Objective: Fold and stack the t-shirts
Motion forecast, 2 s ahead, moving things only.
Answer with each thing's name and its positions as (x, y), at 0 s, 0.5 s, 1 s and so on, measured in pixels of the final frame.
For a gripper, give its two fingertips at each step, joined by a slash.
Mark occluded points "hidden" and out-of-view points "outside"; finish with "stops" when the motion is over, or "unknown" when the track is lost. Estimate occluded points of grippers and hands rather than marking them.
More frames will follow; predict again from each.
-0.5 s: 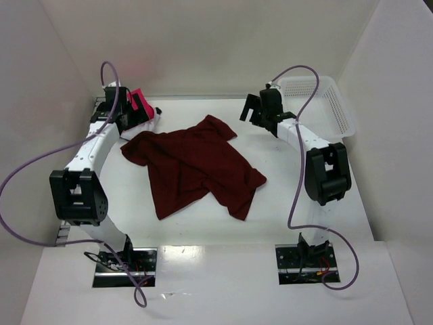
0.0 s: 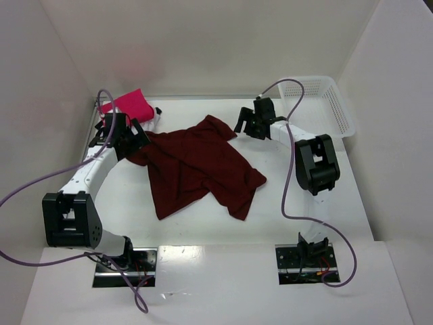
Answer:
robot's left gripper: (128, 153)/(147, 142) (118, 154)/(133, 139) (116, 153)/(130, 138) (119, 160)/(133, 146) (117, 155)/(127, 145)
robot's right gripper: (235, 130)/(251, 135) (228, 129)/(240, 133) (226, 132)/(234, 135) (228, 135)/(228, 135) (230, 134)/(230, 134)

